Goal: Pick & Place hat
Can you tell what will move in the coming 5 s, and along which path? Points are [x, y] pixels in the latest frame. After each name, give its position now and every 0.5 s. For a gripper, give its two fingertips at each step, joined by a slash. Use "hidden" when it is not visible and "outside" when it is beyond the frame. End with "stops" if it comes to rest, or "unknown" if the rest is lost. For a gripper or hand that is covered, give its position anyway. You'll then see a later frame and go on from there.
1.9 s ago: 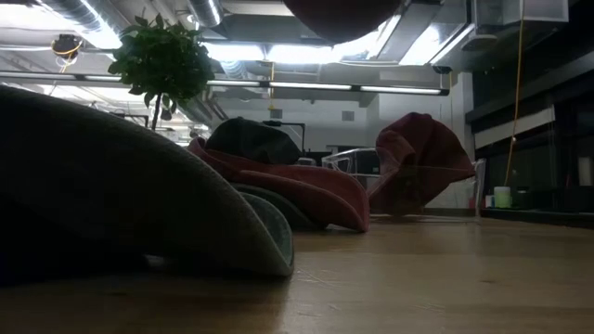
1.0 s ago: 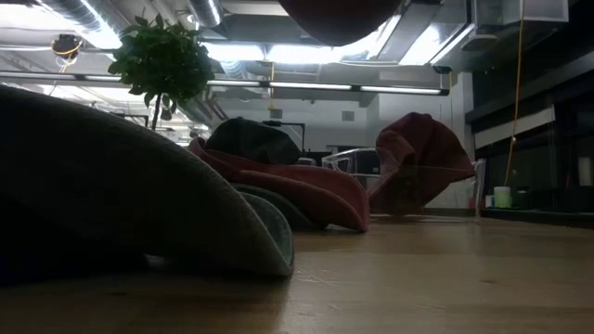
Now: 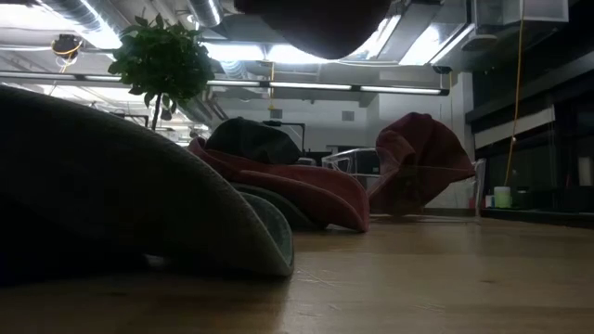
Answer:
red baseball cap: [317, 9] [272, 39] [271, 42] [281, 40] [291, 37] [288, 39] [288, 43] [311, 50] [358, 52] [384, 65] [397, 84]
robot's left gripper: outside outside outside [277, 2]/[277, 2] [278, 1]/[278, 1] outside [281, 0]/outside outside outside outside outside
robot's right gripper: outside outside outside outside outside outside/[292, 5] outside [306, 8]/[307, 8] [350, 9]/[350, 9] [368, 24]/[368, 24] [378, 45]/[378, 46]

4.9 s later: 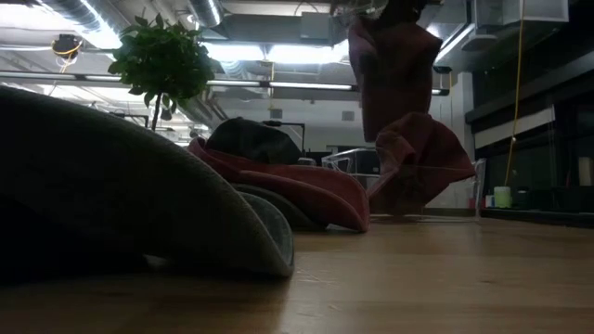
red baseball cap: [394, 79] [406, 104] [407, 117] [409, 131] [407, 138] [410, 139] [418, 135] [426, 135] [434, 135] stops
robot's right gripper: [374, 36]/[374, 36] [384, 63]/[384, 63] [388, 74]/[388, 74] [393, 91]/[393, 91] [386, 97]/[386, 97] [394, 108]/[394, 108] [417, 100]/[417, 101] [430, 107]/[430, 108] [450, 110]/[449, 123] [445, 75]/[444, 91] [435, 8]/[434, 35]

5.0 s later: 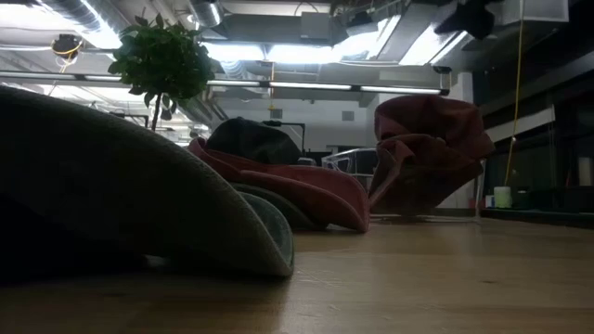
dark green baseball cap: [116, 190] [116, 190] [116, 190] [116, 190] [116, 190] [115, 190] [114, 143] [114, 96] [113, 48] [189, 11] [201, 2]
robot's left gripper: outside outside [92, 1]/outside [11, 25]/outside [10, 118]/outside outside outside outside outside outside outside
robot's right gripper: [435, 8]/[434, 35] outside/[397, 19] [377, 35]/[370, 64] [355, 2]/[355, 50] outside/[370, 38] outside/[369, 37] outside/[368, 35] outside/[366, 32] outside outside outside

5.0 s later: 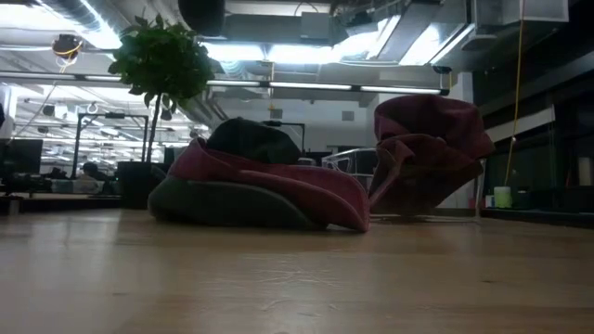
dark green baseball cap: [201, 2] [192, 4] [194, 14] [203, 21] [212, 23] [209, 25] [207, 27] [209, 30] [212, 32] [214, 32] [229, 48]
robot's right gripper: outside outside outside outside outside outside outside outside outside outside [275, 6]/[276, 9]

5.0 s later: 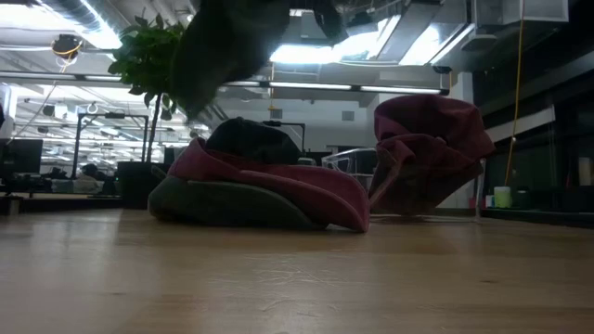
dark green baseball cap: [229, 48] [239, 79] [235, 73] [243, 73] [251, 73] [253, 70] [249, 63] [238, 56] [230, 51] [229, 52] [210, 51]
robot's left gripper: outside outside outside outside [259, 20]/outside outside outside outside outside outside outside
robot's right gripper: [275, 6]/[276, 9] [294, 31]/[294, 33] [287, 7]/[287, 10] outside outside outside outside outside outside outside outside/[312, 17]

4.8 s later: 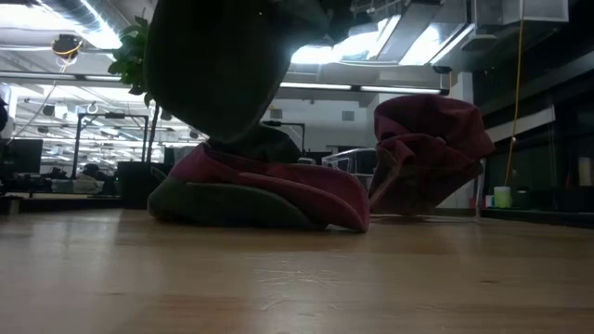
dark green baseball cap: [230, 54] [179, 46] [141, 42] [161, 56] [180, 62] [199, 54] [213, 60] [254, 75] [265, 80] [248, 77] [234, 78]
robot's left gripper: outside outside outside outside outside outside outside outside outside [273, 11]/outside [276, 20]/outside
robot's right gripper: outside [319, 23]/[319, 24] outside outside outside outside outside [280, 13]/[280, 13] [279, 13]/[279, 13] stops

